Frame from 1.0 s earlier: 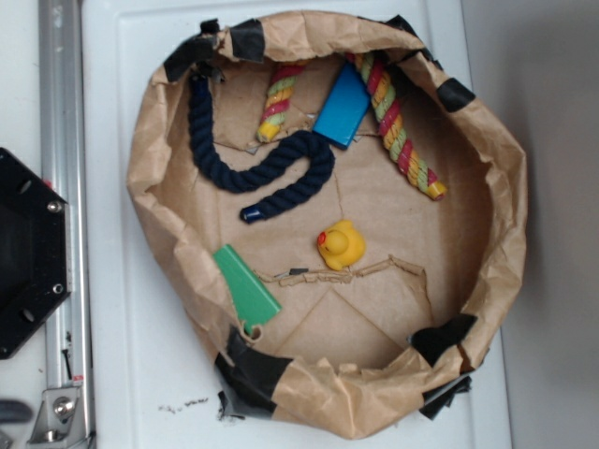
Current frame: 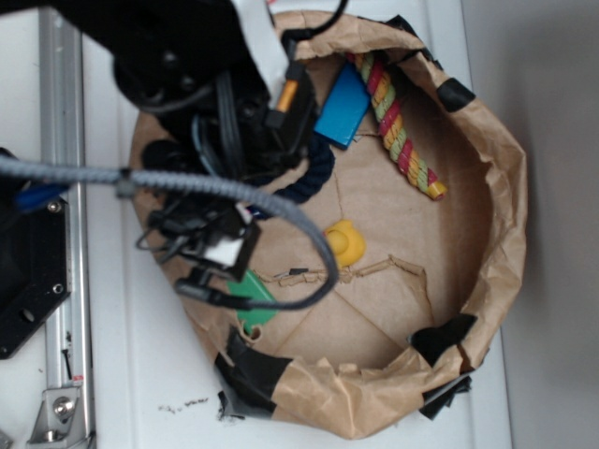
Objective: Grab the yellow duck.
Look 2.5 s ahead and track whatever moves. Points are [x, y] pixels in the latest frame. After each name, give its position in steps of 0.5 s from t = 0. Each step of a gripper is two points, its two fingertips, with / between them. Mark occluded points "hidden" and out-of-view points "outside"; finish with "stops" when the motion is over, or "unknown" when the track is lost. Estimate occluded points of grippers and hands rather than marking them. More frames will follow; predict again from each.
black robot gripper: [229, 145]/[285, 168] [291, 168]/[346, 186] [318, 187]/[370, 206] [323, 200]/[374, 220] [323, 239]/[373, 260] [332, 251]/[379, 271]

